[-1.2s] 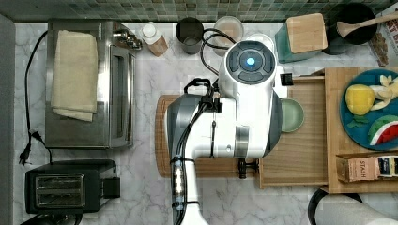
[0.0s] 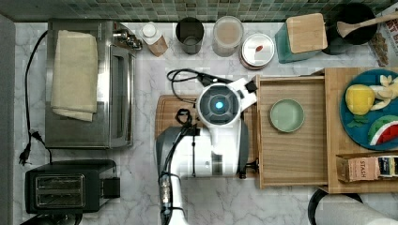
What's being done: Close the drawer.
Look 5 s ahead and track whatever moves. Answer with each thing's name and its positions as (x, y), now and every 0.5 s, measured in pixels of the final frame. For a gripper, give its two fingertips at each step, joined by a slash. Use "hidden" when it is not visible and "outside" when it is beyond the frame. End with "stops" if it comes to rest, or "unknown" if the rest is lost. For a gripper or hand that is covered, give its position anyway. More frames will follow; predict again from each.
wooden drawer with black handle: (294, 131) (294, 131) (294, 131) (294, 131) (294, 131) (294, 131) (294, 131) (305, 131) (322, 131) (348, 131) (353, 131)
small green bowl: (287, 116) (287, 116) (287, 116) (287, 116) (287, 116) (287, 116) (287, 116) (297, 115) (303, 115) hidden hidden
gripper: (219, 111)/(213, 109) (205, 122)/(200, 122) (207, 120)/(202, 121) (209, 123)/(204, 123) (207, 120)/(203, 121) (210, 120)/(206, 121) (220, 121)/(215, 122) (245, 124)/(240, 124) (260, 122)/(255, 123) (296, 122)/(291, 123) (304, 121)/(299, 121)

